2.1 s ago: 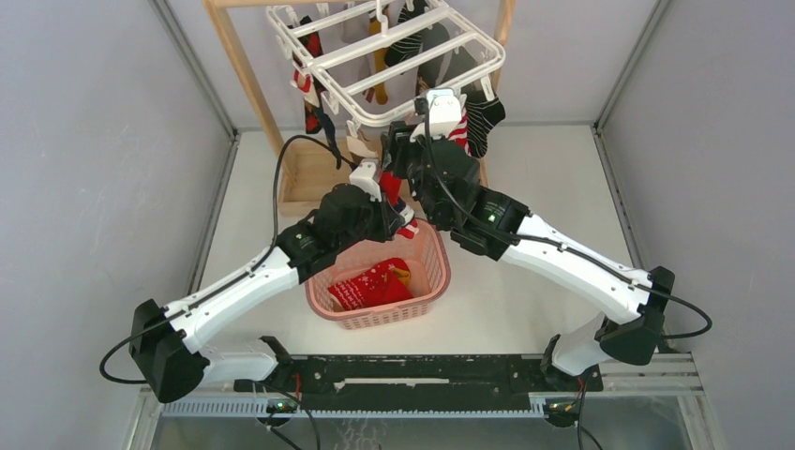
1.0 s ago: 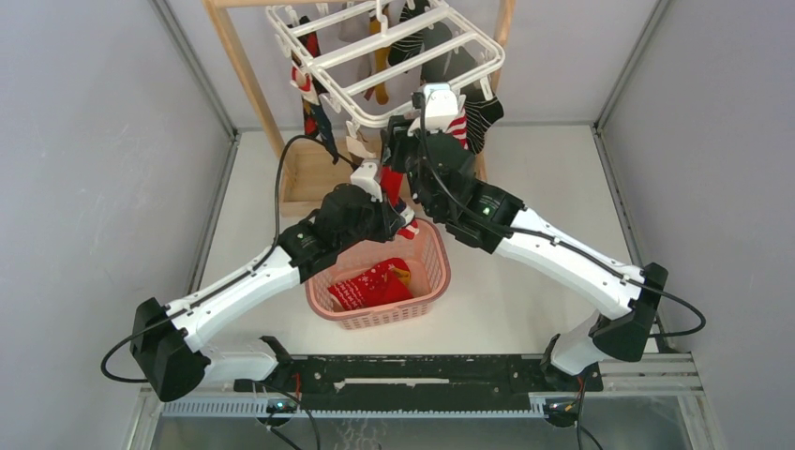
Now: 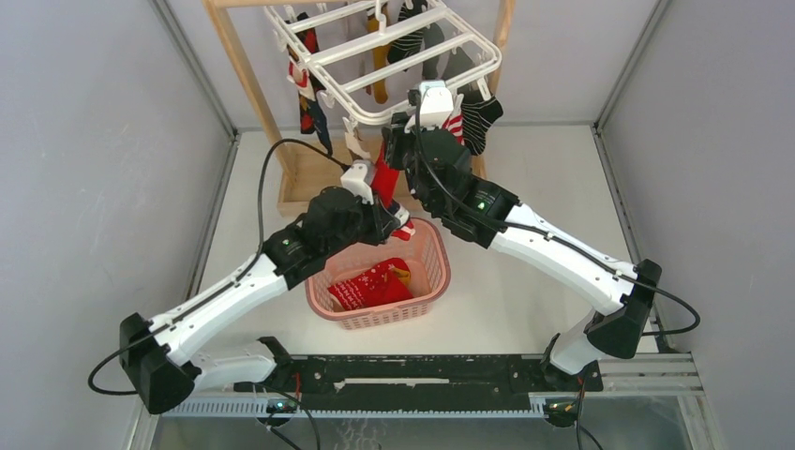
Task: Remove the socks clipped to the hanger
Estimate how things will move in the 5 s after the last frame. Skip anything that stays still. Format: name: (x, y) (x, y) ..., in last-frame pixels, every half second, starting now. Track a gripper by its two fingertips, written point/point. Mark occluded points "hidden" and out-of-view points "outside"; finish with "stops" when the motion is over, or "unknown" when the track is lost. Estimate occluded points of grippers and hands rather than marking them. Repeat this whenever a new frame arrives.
red sock: (389, 186) (377, 206) (371, 232) (374, 250) (375, 269) stops
red and white striped Santa sock: (452, 139) (453, 138) (455, 137) (458, 137) (461, 136) (456, 133) (456, 132) (455, 132) (455, 131) (463, 131) (470, 134)
robot's left gripper: (398, 221)/(398, 221) (384, 239)/(384, 239) (378, 248)/(378, 248) (377, 269)/(377, 269) (369, 278)/(384, 281) (358, 277)/(389, 283) (356, 277)/(387, 283) (355, 277)/(386, 283) (353, 275)/(384, 281) (353, 269)/(384, 275) (367, 253)/(394, 262)
robot's right gripper: (389, 126)/(400, 125) (389, 126)/(400, 124) (392, 126)/(403, 125) (388, 138)/(413, 135) (395, 155)/(426, 151) (430, 155)/(459, 155) (463, 148)/(490, 152) (448, 141)/(472, 141) (448, 143)/(455, 144) (457, 139)/(457, 139) (472, 144)/(472, 144)

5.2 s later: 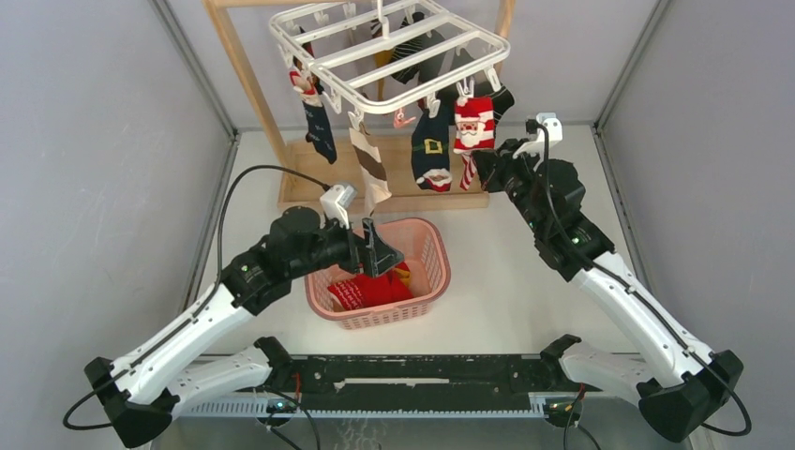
red and white striped Santa sock: (473, 135) (461, 142) (447, 146) (444, 147) stops
black sock with white stripes: (491, 113) (490, 115) (483, 118) (483, 118) (483, 117) (484, 117) (481, 119) (479, 124) stops
robot's left gripper: (376, 247)/(402, 255) (400, 225)/(424, 235) (421, 203)/(447, 216) (429, 193)/(441, 199) (436, 195)/(436, 195) (432, 189)/(432, 189) stops
robot's right gripper: (475, 151)/(475, 151) (461, 155)/(461, 155) (436, 174)/(436, 174) (435, 176)/(435, 176) (432, 176)/(436, 175) (452, 161)/(470, 160) (460, 115)/(480, 115) (453, 103)/(473, 104) (448, 89)/(470, 90) (445, 89)/(466, 90) (447, 87)/(458, 87)

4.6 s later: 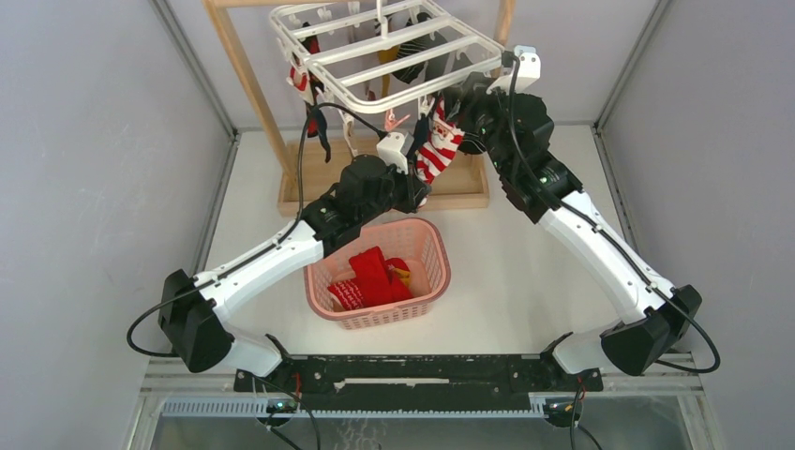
red and white striped Santa sock: (440, 148) (440, 148) (437, 149) (419, 190) (401, 214) (393, 232) (395, 257) (396, 269) stops
robot's left gripper: (429, 187)/(429, 187) (429, 188)/(429, 188) (426, 190)/(426, 190) (410, 202)/(410, 202) (397, 208)/(397, 208) (391, 229)/(391, 229) (376, 251)/(387, 253) (362, 256)/(393, 261) stops
robot's right gripper: (445, 88)/(466, 89) (448, 86)/(457, 87) (447, 86)/(456, 87) (448, 86)/(456, 86) (444, 91)/(460, 92) (445, 99)/(467, 100) (454, 111)/(477, 112) (467, 121)/(490, 123) (489, 121)/(511, 123) (488, 108)/(508, 106) (478, 108)/(489, 106)

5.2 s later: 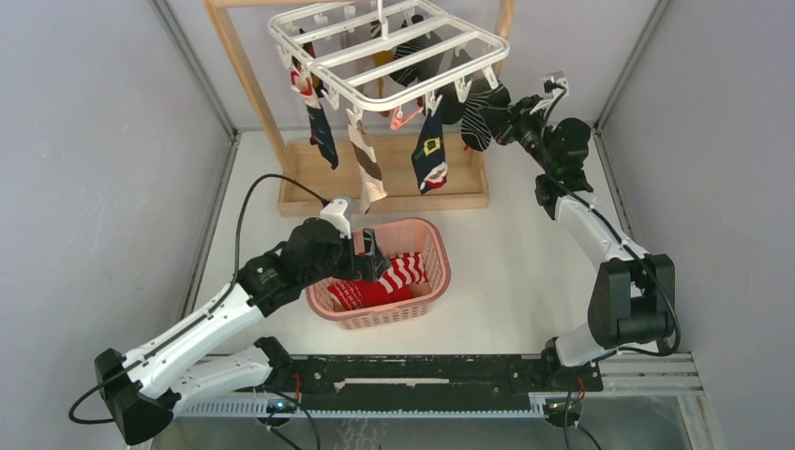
black sock with white stripes: (483, 117) (467, 125) (449, 143) (425, 157) (403, 168) (387, 179) (383, 181) (384, 180) (388, 175) (396, 169) (407, 162)
robot's left gripper: (356, 258)/(388, 262) (356, 258)/(387, 263) (355, 257)/(387, 262) (354, 256)/(385, 261) (358, 242)/(390, 247) (372, 215)/(403, 224) (378, 203)/(409, 214) (390, 203)/(401, 207) (386, 205)/(395, 208) (383, 201)/(392, 203) (377, 202)/(387, 205)
robot's right gripper: (482, 107)/(483, 107) (457, 120)/(457, 120) (435, 134)/(435, 134) (408, 157)/(408, 157) (393, 169)/(393, 169) (381, 180)/(381, 180) (372, 188)/(372, 188) (372, 188)/(373, 187) (376, 193)/(386, 184) (402, 203)/(419, 189) (450, 212)/(469, 205)

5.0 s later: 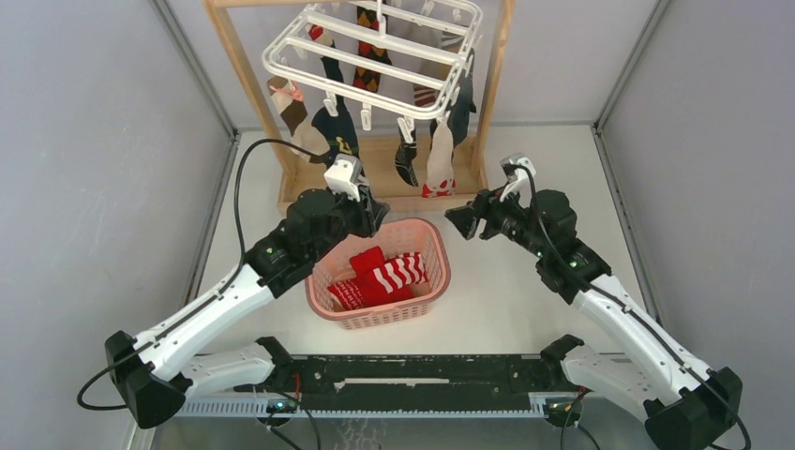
black sock with white stripes: (406, 162) (413, 166) (417, 162) (421, 153) (439, 154) (439, 153) (439, 152) (435, 152) (411, 153) (386, 154) (374, 171)
beige sock with red toe: (440, 159) (443, 155) (447, 153) (451, 147) (458, 147) (458, 150) (457, 154) (454, 158) (436, 170) (418, 182) (407, 190)
robot's left gripper: (378, 203)/(387, 205) (360, 202)/(394, 210) (354, 202)/(389, 210) (354, 202)/(388, 210) (353, 202)/(387, 210) (350, 202)/(384, 210) (344, 207)/(379, 215) (348, 210)/(380, 220) (355, 211)/(385, 221) (363, 217)/(393, 228) (375, 220)/(403, 233)
robot's right gripper: (447, 211)/(466, 204) (461, 198)/(479, 193) (452, 172)/(469, 164) (428, 161)/(448, 147) (448, 145)/(462, 141) (455, 147)/(455, 147) (455, 147)/(455, 147) (439, 160)/(439, 160) (425, 172)/(425, 172) (409, 188)/(409, 188) (396, 197)/(396, 197)

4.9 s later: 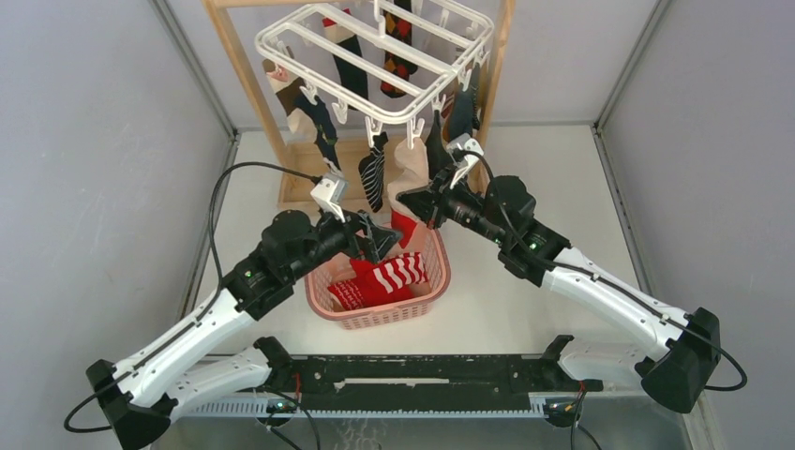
robot's left gripper: (373, 219)/(401, 232) (383, 217)/(411, 230) (393, 217)/(412, 227) (398, 220)/(411, 227) (388, 215)/(415, 231) (398, 220)/(422, 240) (398, 219)/(421, 236) (406, 224)/(411, 228) (406, 227)/(406, 227) (399, 231)/(399, 231) (396, 232)/(396, 232)
robot's right gripper: (398, 196)/(398, 196) (388, 202)/(388, 202) (387, 202)/(387, 202) (388, 201)/(388, 201) (387, 201)/(387, 201) (385, 201)/(385, 201) (385, 201)/(385, 201) (384, 203)/(384, 203) (384, 204)/(384, 204) (383, 210)/(404, 200) (398, 199)/(425, 188)

